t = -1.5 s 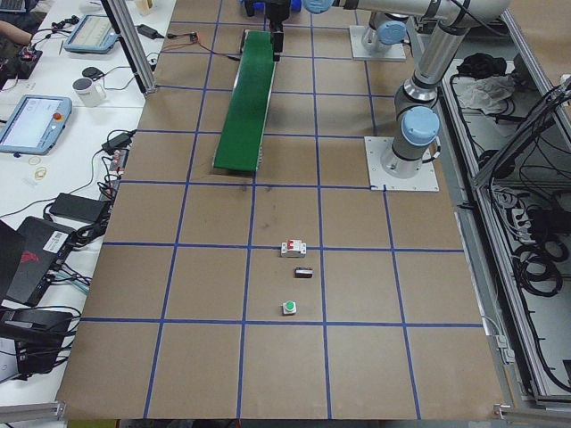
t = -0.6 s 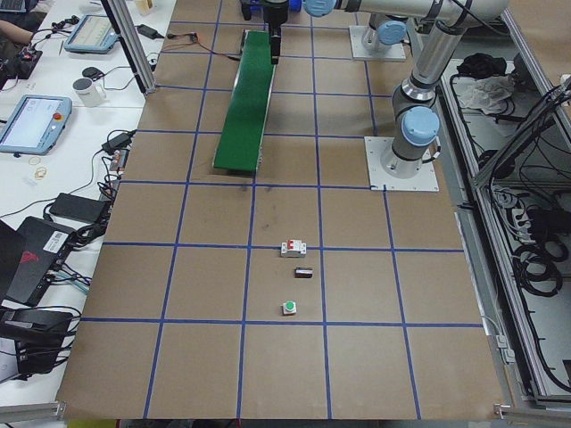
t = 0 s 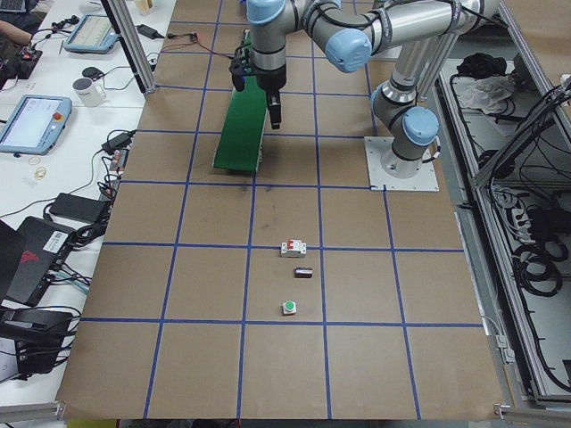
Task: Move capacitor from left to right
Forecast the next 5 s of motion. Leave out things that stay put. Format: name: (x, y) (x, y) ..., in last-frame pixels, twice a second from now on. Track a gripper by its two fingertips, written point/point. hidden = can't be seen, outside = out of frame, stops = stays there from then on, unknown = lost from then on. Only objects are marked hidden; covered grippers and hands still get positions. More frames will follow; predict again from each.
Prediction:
dark cylindrical capacitor: (303, 273) (303, 273) (303, 273) (303, 273) (303, 273) (303, 273) (303, 273) (304, 273) (304, 273) (305, 273) (311, 262)
robot's left gripper: (276, 127)/(273, 105) (296, 210)/(294, 182) (285, 275)/(286, 246) (292, 279)/(292, 251) (295, 284)/(296, 257) (295, 288)/(295, 261) (296, 286)/(297, 261) (297, 283)/(298, 263) (298, 281)/(298, 266) (299, 277)/(299, 267) (307, 267)/(307, 256)

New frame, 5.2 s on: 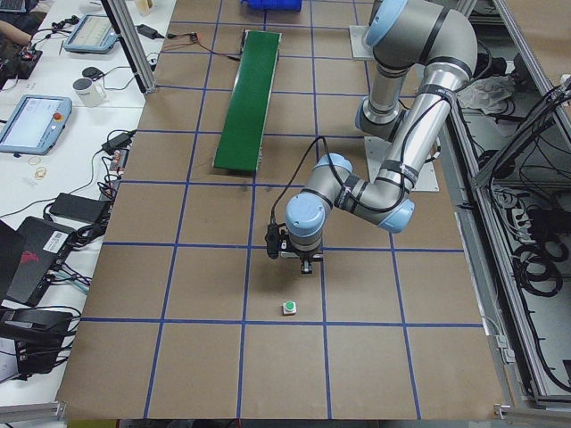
dark cylindrical capacitor: (313, 258) (275, 198) (254, 154) (248, 136) (242, 142) (238, 145) (239, 137) (241, 128) (242, 118) (244, 110) (246, 103)
robot's left gripper: (307, 263)/(306, 253) (272, 216)/(273, 206) (246, 146)/(246, 139) (242, 144)/(242, 137) (237, 150)/(238, 142) (234, 147)/(235, 140) (230, 140)/(233, 122) (257, 107)/(257, 89) (277, 80)/(277, 62) (279, 72)/(279, 54) (279, 71)/(279, 52)
robot's right gripper: outside outside outside outside outside outside outside (267, 14)/(270, 1) (264, 34)/(265, 24) (262, 36)/(262, 29) (264, 40)/(264, 34)

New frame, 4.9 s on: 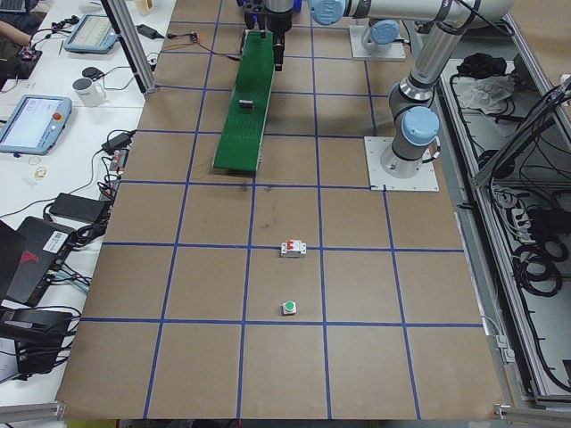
dark cylindrical capacitor: (245, 103) (247, 96) (249, 89) (250, 82) (252, 75) (254, 69) (255, 63) (256, 58) (258, 52) (258, 47) (259, 43)
robot's right gripper: (264, 39)/(264, 34) (264, 41)/(264, 36) (264, 42)/(263, 37) (264, 42)/(264, 37) (261, 43)/(261, 38) (258, 43)/(259, 39) (258, 43)/(259, 39) (258, 45)/(259, 41) (259, 49)/(260, 44) (261, 50)/(262, 44) (261, 45)/(261, 42)

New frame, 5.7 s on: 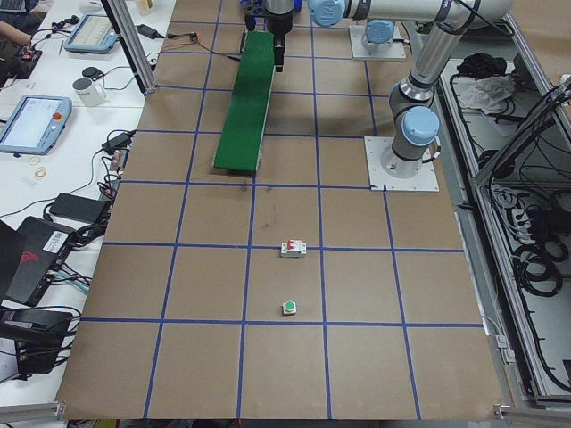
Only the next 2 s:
robot's right gripper: (255, 1)/outside outside outside outside outside

